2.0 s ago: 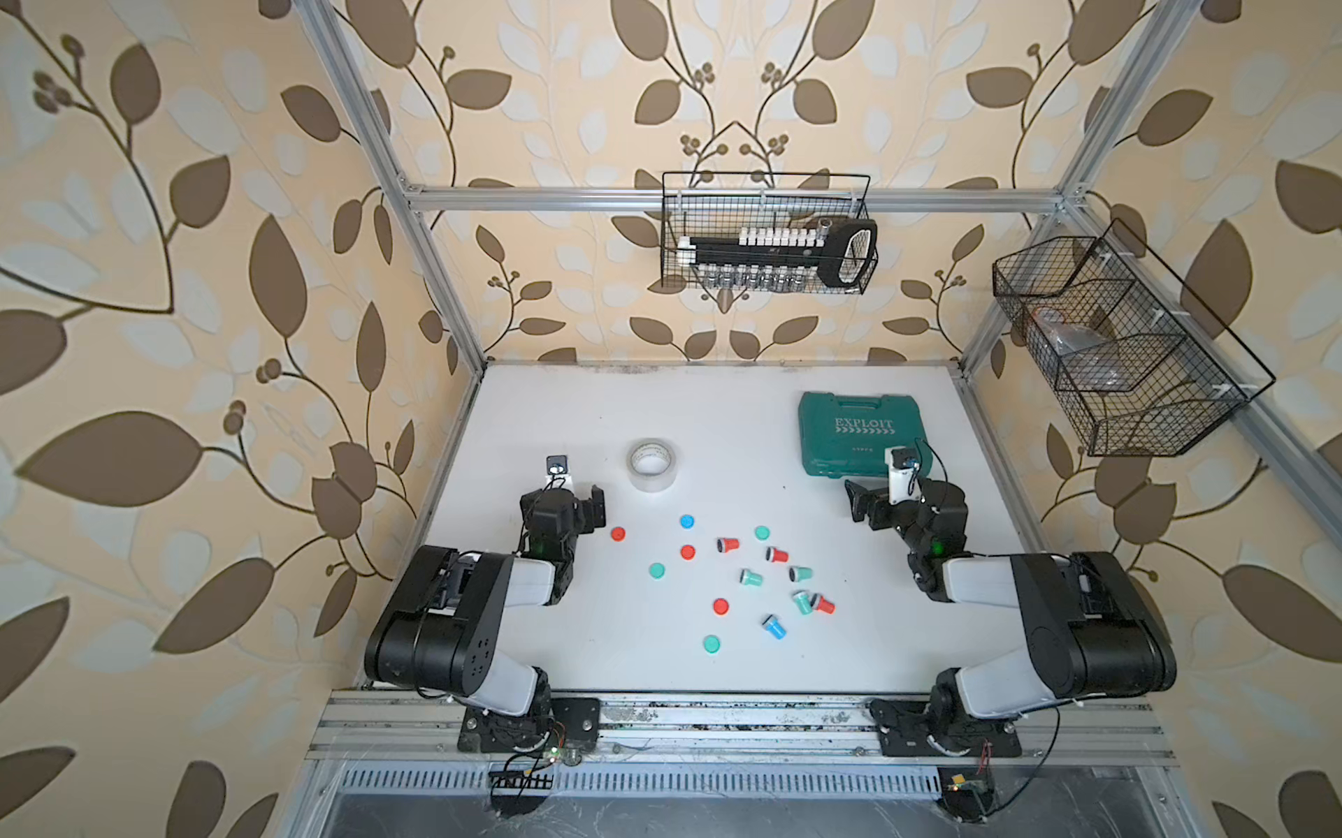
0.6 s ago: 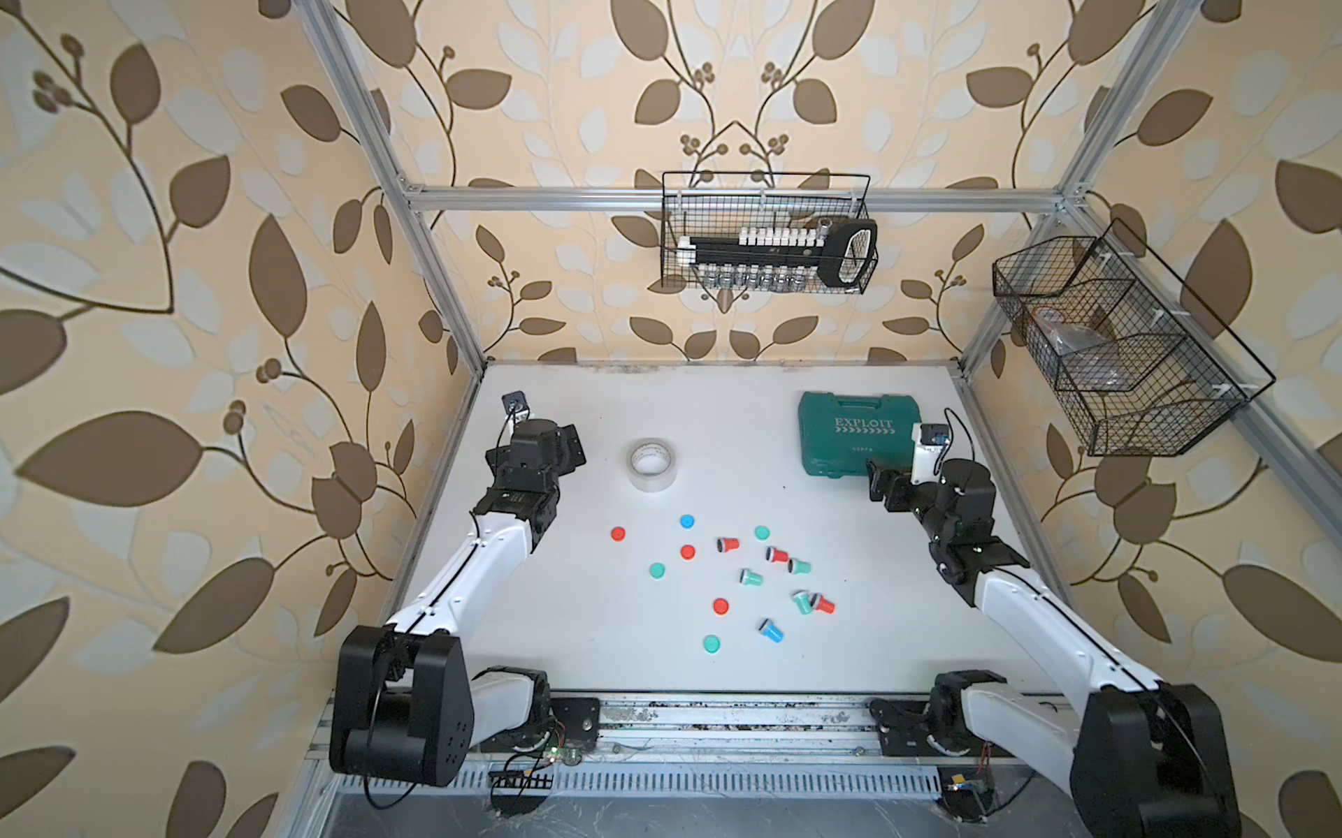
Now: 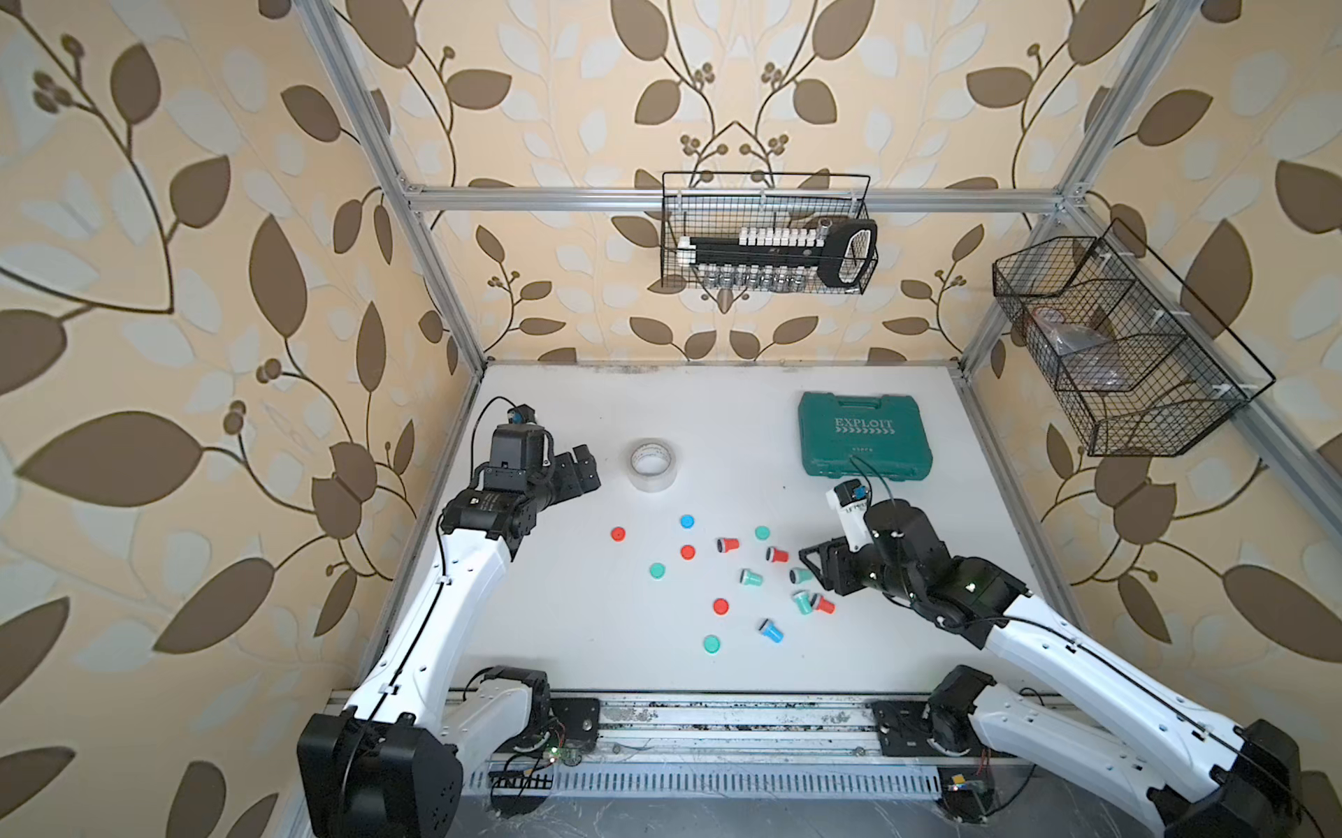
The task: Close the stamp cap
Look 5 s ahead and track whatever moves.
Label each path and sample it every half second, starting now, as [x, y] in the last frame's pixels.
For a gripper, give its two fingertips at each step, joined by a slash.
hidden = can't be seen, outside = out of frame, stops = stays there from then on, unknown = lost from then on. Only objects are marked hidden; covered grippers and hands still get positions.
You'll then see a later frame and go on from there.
blue stamp: [772, 628] [772, 628] hidden hidden hidden hidden hidden hidden [770, 590] stops
robot's left gripper: [541, 479]/[592, 462] [555, 487]/[604, 468] [553, 490]/[602, 471] [551, 490]/[600, 471] [550, 490]/[600, 471] [551, 490]/[600, 471] [563, 490]/[610, 472] [603, 504]/[645, 491] [669, 544]/[706, 537] [737, 583]/[765, 582] [738, 585]/[765, 582]
robot's right gripper: [804, 558]/[830, 550] [788, 633]/[810, 618] [771, 639]/[788, 624] [765, 642]/[780, 628] [764, 641]/[774, 632] [764, 640]/[772, 633] [766, 638]/[771, 633] [763, 605]/[767, 602] [769, 591]/[772, 586] [762, 598]/[764, 592] [758, 596]/[760, 591]

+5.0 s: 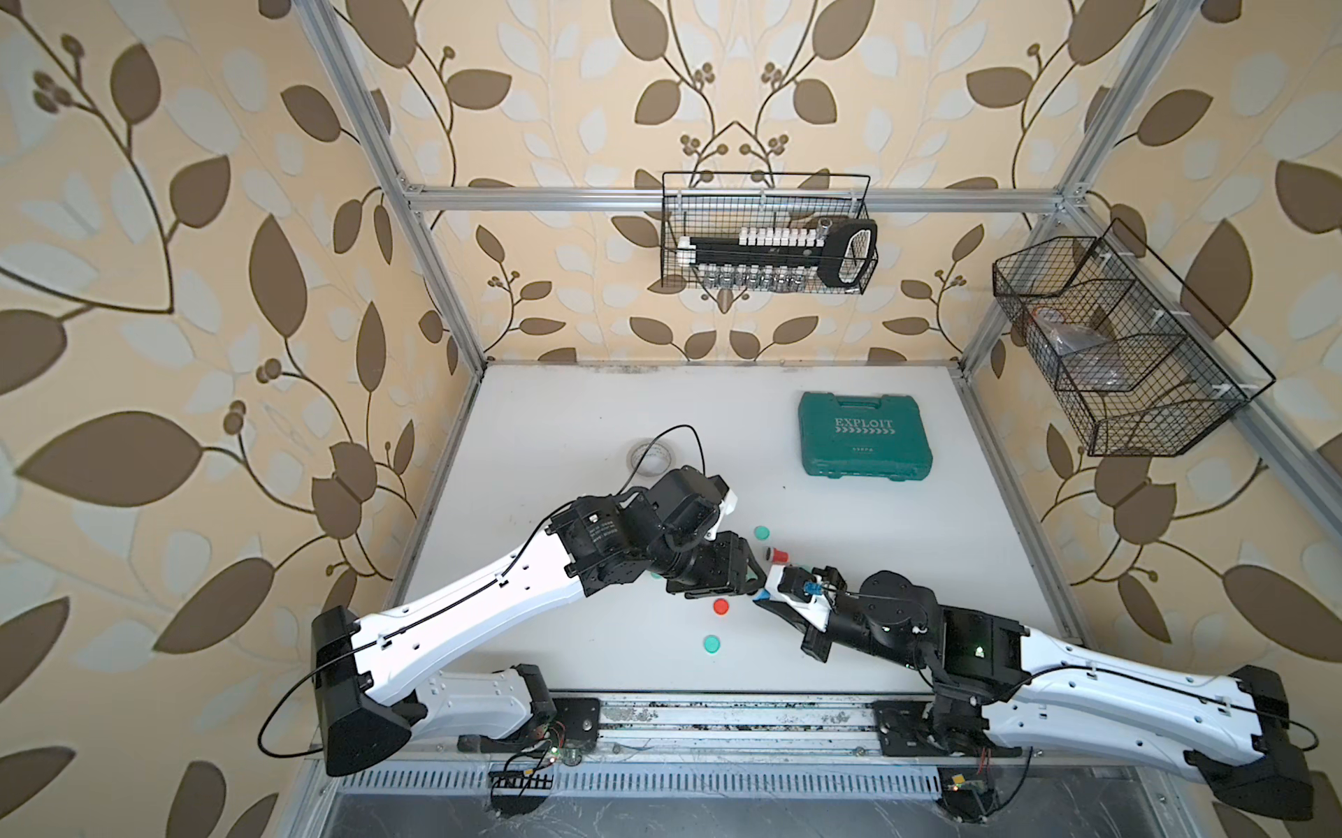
blue stamp: [761, 595] hidden hidden hidden [787, 560] [794, 535] [800, 541] stops
robot's left gripper: [738, 585]/[765, 583] [749, 589]/[770, 587] [758, 589]/[774, 588] [761, 590]/[774, 589] [771, 546]/[782, 544] [787, 534]/[796, 531] [798, 538]/[806, 534] stops
robot's right gripper: [758, 596]/[760, 591] [760, 595]/[762, 589] [765, 593]/[767, 587] [766, 597]/[774, 579] [823, 576]/[841, 533] [823, 566]/[833, 516] [793, 559]/[800, 523] [795, 555]/[800, 530] stops

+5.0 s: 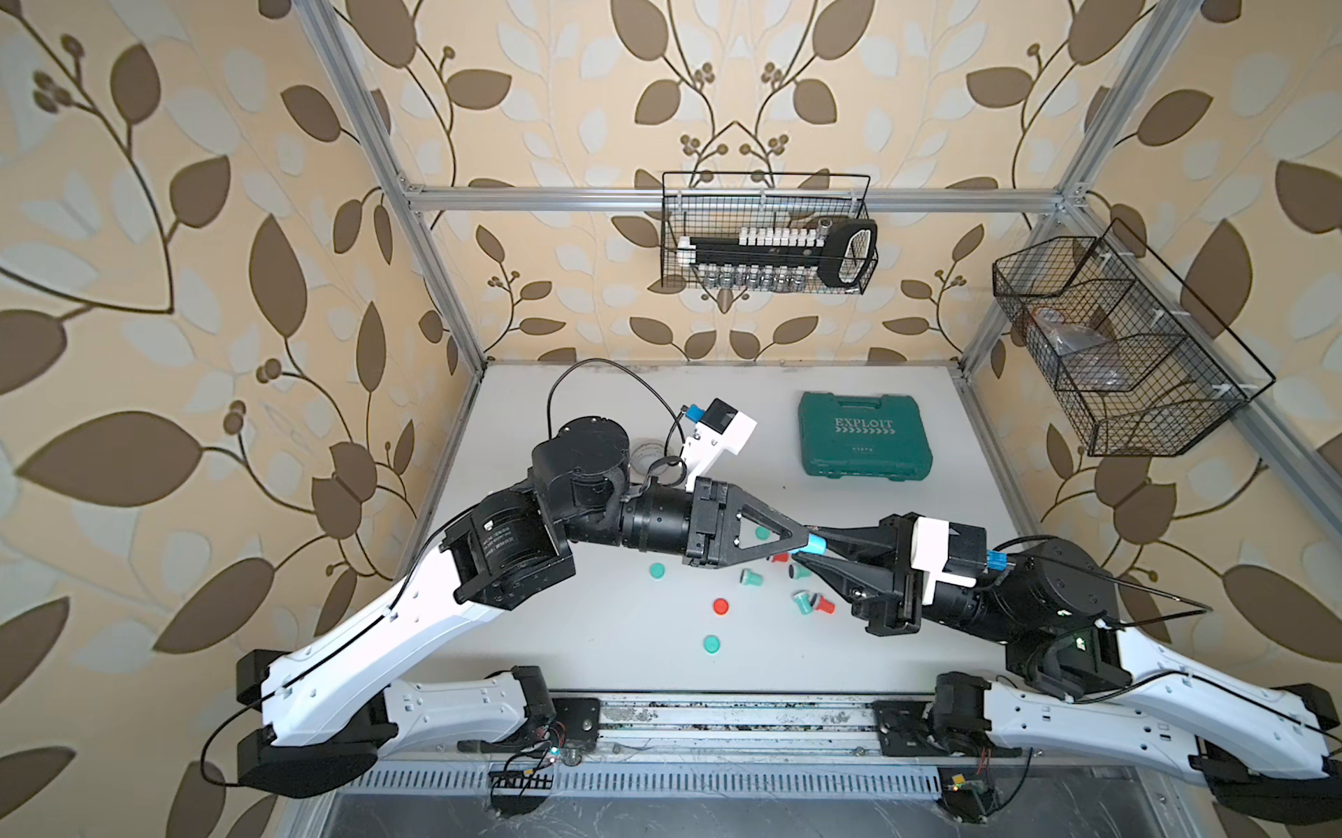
blue stamp: [807, 545] [807, 545] [807, 543] [807, 543] [806, 540] [802, 532] [798, 525] [788, 509] [773, 488] [728, 495] hidden
robot's left gripper: [800, 540]/[806, 538] [800, 541]/[806, 538] [800, 541]/[806, 538] [801, 541]/[807, 538] [803, 540]/[808, 538] [805, 541]/[810, 539] [745, 523]/[776, 521] [646, 499]/[682, 491] [654, 516]/[682, 514] [597, 511]/[620, 500] [586, 496]/[610, 484]
robot's right gripper: [795, 548]/[797, 533] [797, 551]/[800, 530] [799, 548]/[801, 530] [796, 550]/[799, 529] [800, 548]/[802, 530] [803, 543]/[804, 534] [799, 532]/[801, 524] [756, 523]/[759, 518] [780, 477]/[784, 475] [728, 490]/[732, 488] [688, 507]/[692, 506]

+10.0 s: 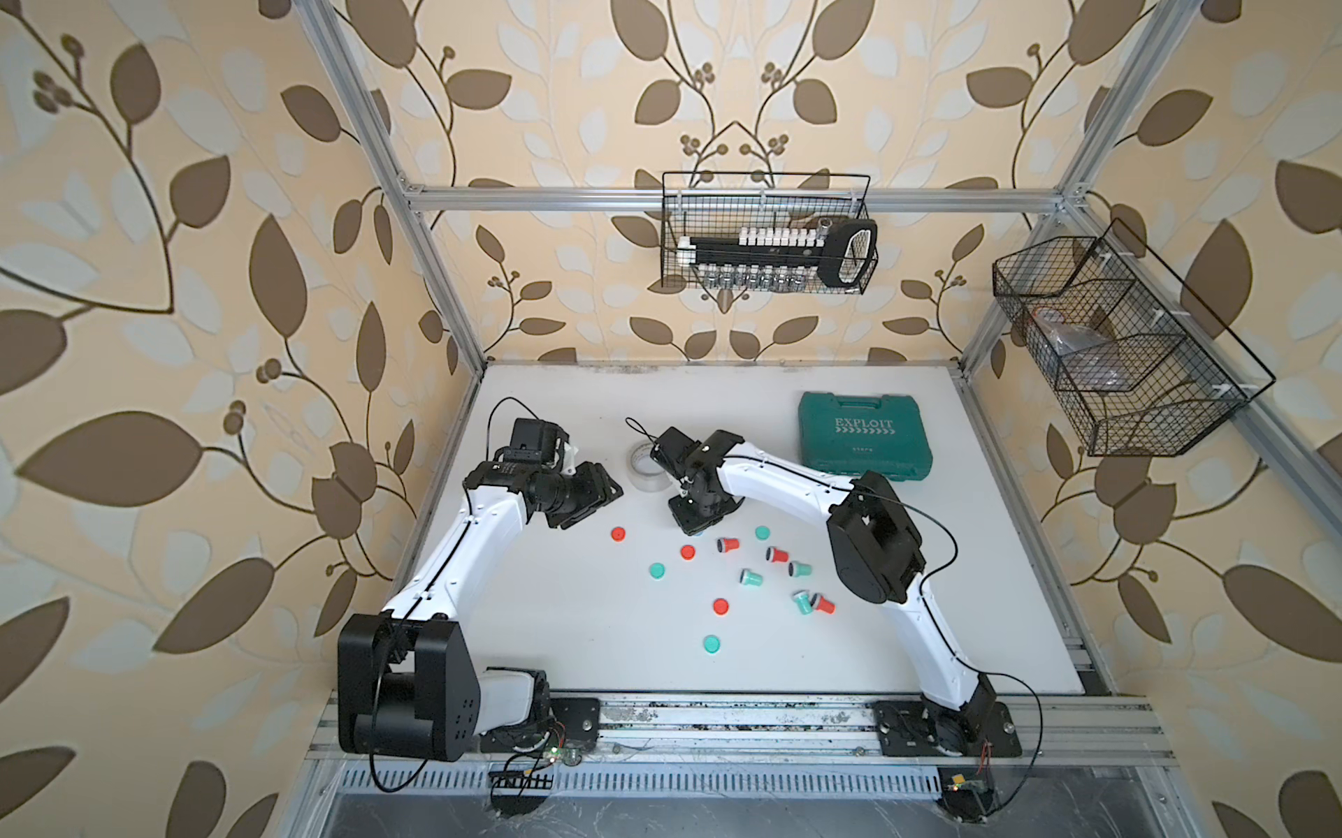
blue stamp: hidden hidden hidden hidden hidden [746, 498] [783, 508] hidden hidden hidden [809, 513]
blue stamp cap: hidden hidden hidden hidden hidden [746, 502] [783, 510] hidden hidden hidden [807, 515]
robot's right gripper: [697, 525]/[701, 523] [700, 528]/[704, 526] [700, 529]/[703, 527] [686, 530]/[690, 528] [686, 520]/[689, 518] [765, 494]/[769, 493] [806, 512]/[810, 512] [805, 519]/[817, 517] [805, 517]/[824, 513] [809, 522]/[828, 516] [836, 594]/[855, 590]

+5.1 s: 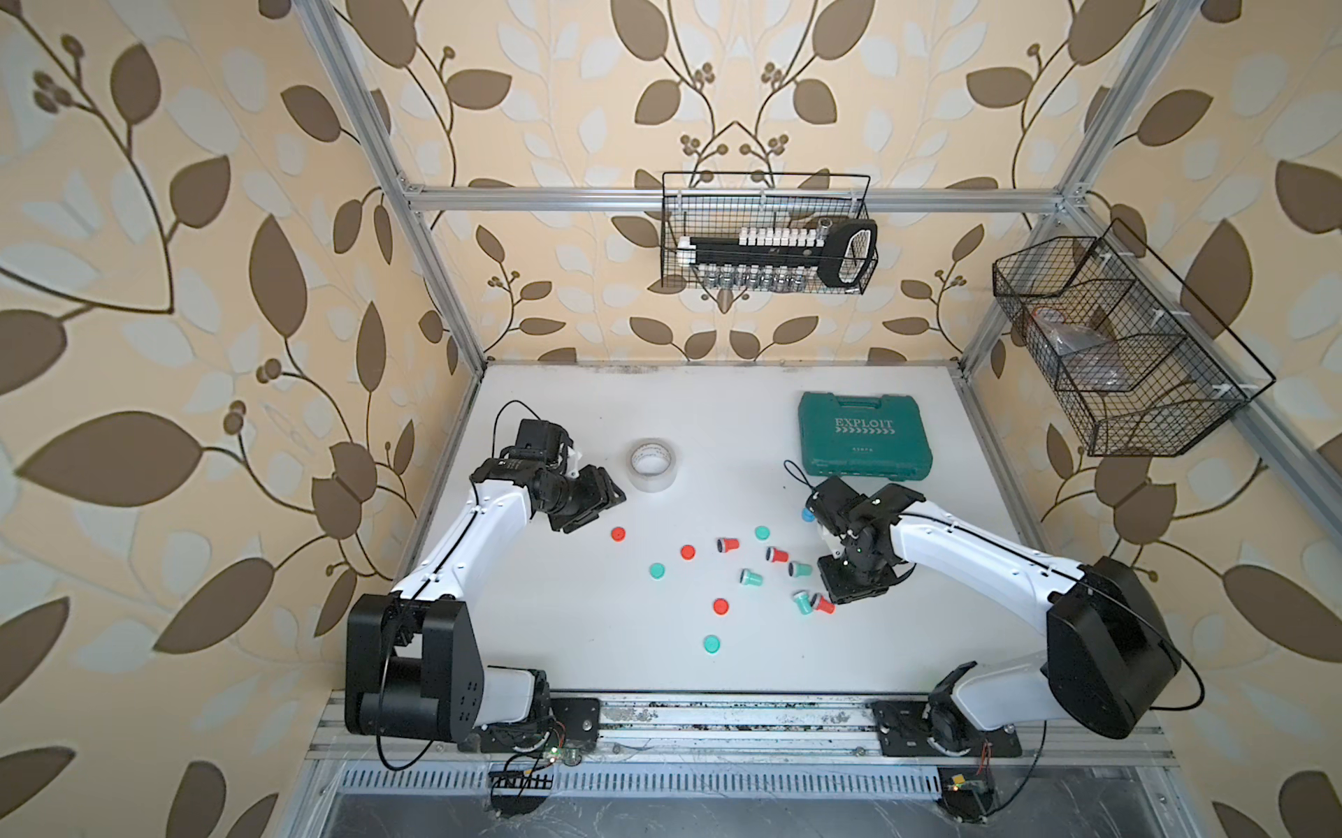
red stamp: [822, 603] hidden hidden hidden hidden [795, 532] hidden hidden hidden hidden hidden
robot's left gripper: [598, 513]/[623, 498] [598, 514]/[623, 498] [598, 514]/[623, 498] [598, 515]/[623, 499] [599, 514]/[624, 499] [626, 503]/[653, 492] [681, 511]/[709, 504] [736, 557]/[768, 556] [752, 556]/[782, 555] stops
robot's right gripper: [835, 600]/[853, 595] [826, 610]/[843, 605] [822, 609]/[836, 605] [820, 605]/[828, 602] [815, 591]/[820, 589] [796, 560]/[800, 558] [782, 550]/[784, 545] [769, 558]/[770, 553] stops

